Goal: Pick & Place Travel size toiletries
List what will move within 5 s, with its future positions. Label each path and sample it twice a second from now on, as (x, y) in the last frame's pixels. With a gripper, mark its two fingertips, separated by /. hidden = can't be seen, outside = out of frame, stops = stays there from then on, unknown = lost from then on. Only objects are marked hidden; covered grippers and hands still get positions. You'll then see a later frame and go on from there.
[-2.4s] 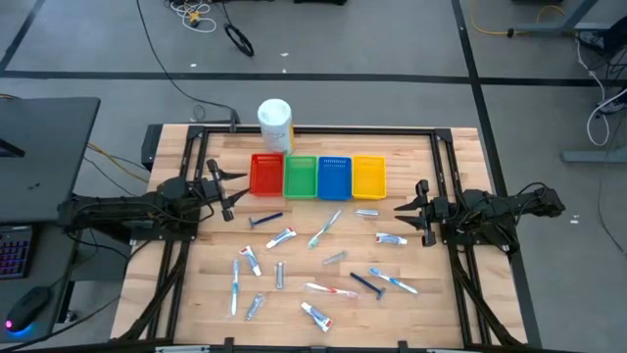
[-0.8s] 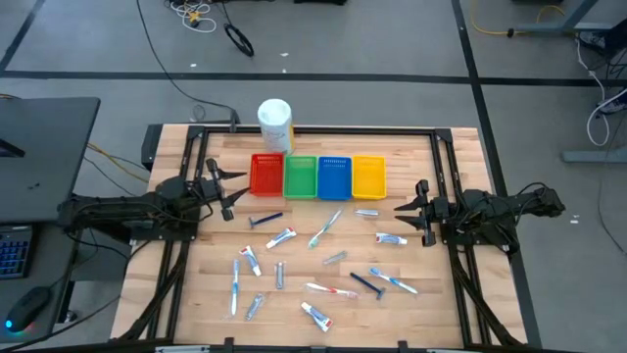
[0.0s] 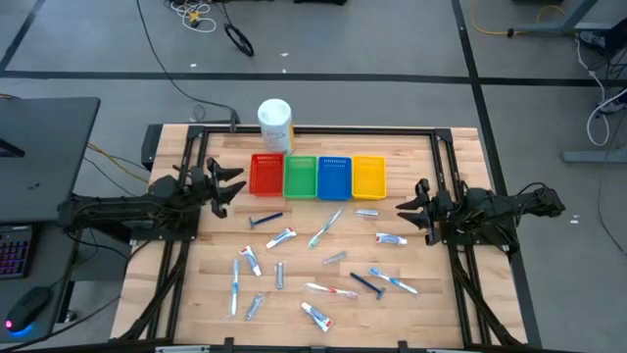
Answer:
robot's left gripper: (244, 170)/(247, 182) (251, 181)/(251, 193) (262, 185)/(266, 196) (274, 210)/(276, 222) (270, 211)/(274, 222) (267, 215)/(271, 225) (268, 222)/(269, 224) (270, 221)/(271, 223) (280, 201)/(281, 203) (276, 172)/(278, 174) (269, 168)/(271, 169)
robot's right gripper: (397, 214)/(396, 207) (400, 211)/(399, 205) (401, 195)/(401, 188) (402, 178)/(406, 172) stops

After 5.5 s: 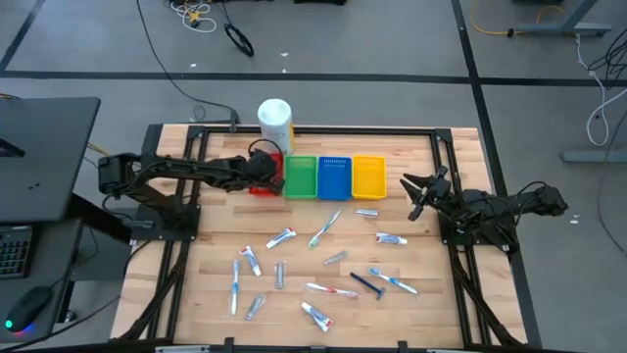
robot's left gripper: (269, 172)/(271, 173) (269, 172)/(271, 173) (269, 171)/(271, 172) (265, 176)/(266, 177) (266, 178)/(268, 180) (264, 177)/(270, 181) (276, 167)/(280, 171) (283, 161)/(288, 166) (286, 167)/(290, 172) (290, 177)/(294, 182) (304, 199)/(307, 204)
robot's right gripper: (400, 180)/(403, 175) (400, 180)/(403, 175) (401, 178)/(405, 173) (403, 175)/(407, 170) (400, 183)/(402, 177) (395, 195)/(396, 189) (387, 204)/(386, 198) (371, 214)/(370, 207) (345, 227)/(345, 220) (335, 233)/(334, 223) (334, 234)/(334, 224)

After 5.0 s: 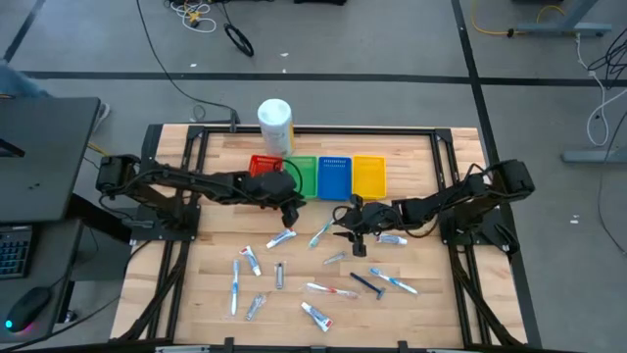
green and white toothbrush: (325, 228) (325, 228) (325, 228) (325, 228) (325, 228) (324, 228) (322, 220) (317, 208) (312, 193) (306, 172) (305, 166)
robot's left gripper: (304, 199)/(307, 204) (311, 220)/(313, 226) (317, 226)/(320, 232) (319, 221)/(322, 228) (323, 219)/(327, 226) (319, 222)/(323, 230) (320, 230)/(321, 230) (313, 220)/(313, 220) (305, 198)/(305, 198) (299, 173)/(299, 173) (300, 173)/(300, 173)

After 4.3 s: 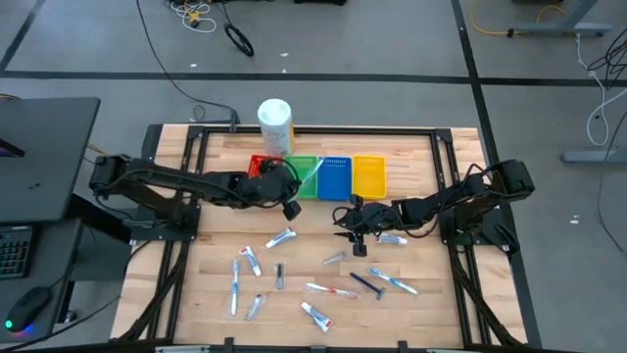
green and white toothbrush: (308, 177) (305, 165) (305, 167) (303, 172) stops
small toothpaste tube: (281, 237) (281, 237) (281, 237) (281, 237) (281, 237) (281, 237) (281, 237) (282, 238) (285, 239) (288, 241) (304, 236)
robot's left gripper: (301, 182)/(301, 182) (300, 172)/(300, 172) (301, 170)/(301, 170) (296, 173)/(299, 177) (297, 170)/(301, 178) (285, 195)/(288, 204) (274, 223)/(277, 230) (267, 236)/(271, 245) (269, 239)/(273, 248) (276, 244)/(278, 248) (299, 240)/(300, 245)
robot's right gripper: (334, 234)/(334, 225) (334, 234)/(333, 224) (333, 234)/(333, 224) (334, 234)/(334, 224) (332, 234)/(332, 224) (335, 244)/(334, 235) (339, 257)/(338, 247) (340, 256)/(338, 247) (339, 254)/(337, 245) (337, 249)/(336, 239) (329, 242)/(326, 228)

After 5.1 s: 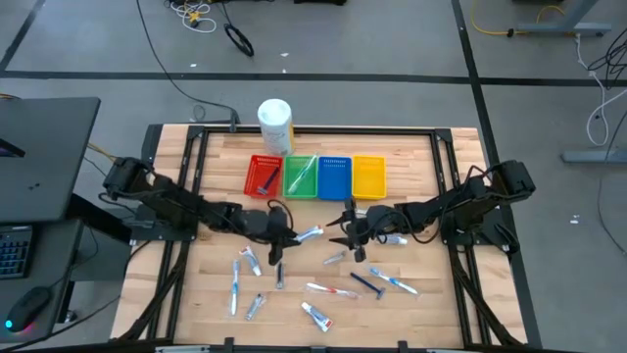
small toothpaste tube: (308, 234) (310, 228) (317, 227) (317, 227) (317, 227) (324, 218) (335, 182) (336, 177) (335, 185) stops
robot's left gripper: (300, 239)/(301, 244) (304, 234)/(304, 238) (310, 229)/(310, 234) (308, 228)/(309, 233) (308, 227)/(309, 232) (308, 214)/(310, 222) (307, 209)/(310, 218) stops
robot's right gripper: (329, 239)/(326, 225) (326, 235)/(324, 221) (325, 228)/(323, 219) (326, 224)/(325, 220) (325, 222)/(325, 222) (331, 219)/(331, 219) (348, 177)/(348, 177) (346, 177)/(346, 177) (344, 183)/(346, 180) (364, 203)/(365, 195) (374, 229)/(376, 220)

